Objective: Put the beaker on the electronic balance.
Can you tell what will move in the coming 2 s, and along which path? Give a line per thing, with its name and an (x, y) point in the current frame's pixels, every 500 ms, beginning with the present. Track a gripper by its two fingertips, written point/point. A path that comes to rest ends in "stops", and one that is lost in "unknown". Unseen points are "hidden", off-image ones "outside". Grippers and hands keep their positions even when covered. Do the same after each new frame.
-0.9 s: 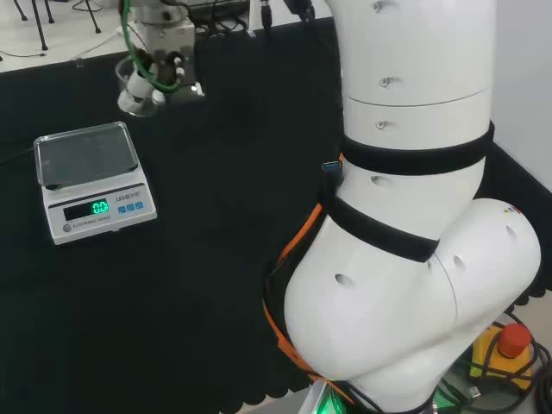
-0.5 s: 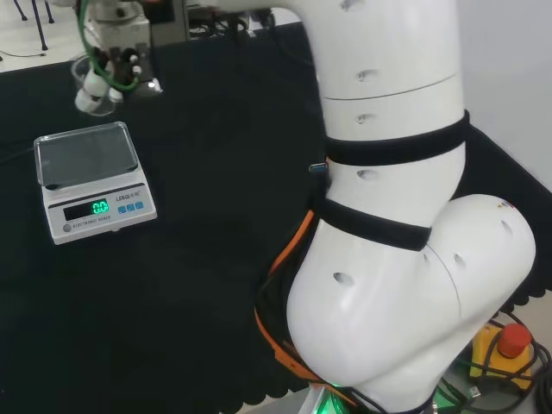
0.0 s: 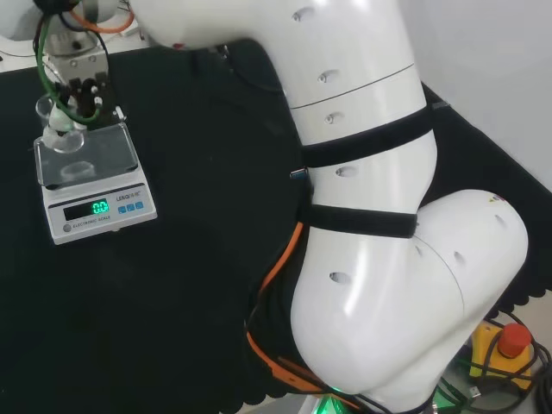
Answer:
clear glass beaker: (61, 122) (66, 130) (71, 138) stops
robot gripper: (51, 141)/(68, 111) (56, 147)/(74, 118) (62, 153)/(79, 125) (57, 150)/(77, 120) (52, 147)/(75, 116)

